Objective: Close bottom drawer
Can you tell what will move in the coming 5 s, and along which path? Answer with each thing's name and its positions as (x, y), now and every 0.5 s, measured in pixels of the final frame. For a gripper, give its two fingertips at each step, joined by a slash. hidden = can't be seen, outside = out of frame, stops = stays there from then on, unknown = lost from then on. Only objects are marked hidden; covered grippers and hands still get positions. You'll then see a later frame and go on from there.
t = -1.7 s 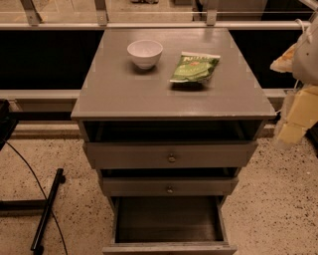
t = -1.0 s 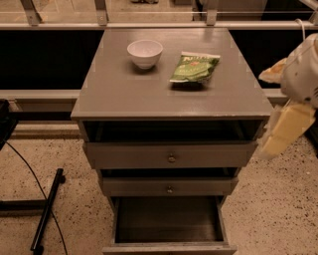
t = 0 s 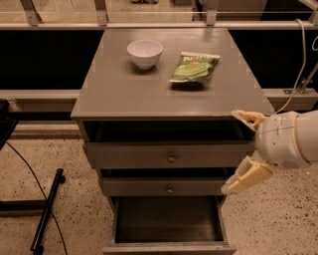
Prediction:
robot gripper with yellow fingers: (233, 113)/(223, 191) (221, 137)/(210, 208) (214, 152)/(204, 219) (209, 160)/(202, 225) (204, 165)/(201, 228) (199, 186)/(204, 245) (198, 197)/(206, 253) (198, 206)/(206, 253) (198, 217)/(202, 253) (198, 226)/(201, 252) (198, 235)/(200, 249)

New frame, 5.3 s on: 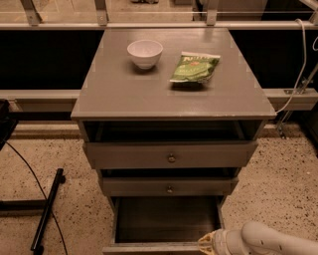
grey wooden drawer: (169, 226) (169, 226) (169, 226) (169, 225) (169, 225) (169, 221) (168, 215) (168, 210) (168, 208) (168, 207) (168, 205)
robot gripper with yellow fingers: (198, 242)/(199, 248) (195, 247)/(196, 251) (194, 253)/(195, 253) (193, 253)/(193, 253) (189, 253)/(190, 253) (180, 248)/(180, 252) (176, 241)/(176, 244) (179, 233)/(179, 237) (178, 230)/(178, 233) (177, 225)/(177, 228) (177, 219)/(178, 222)

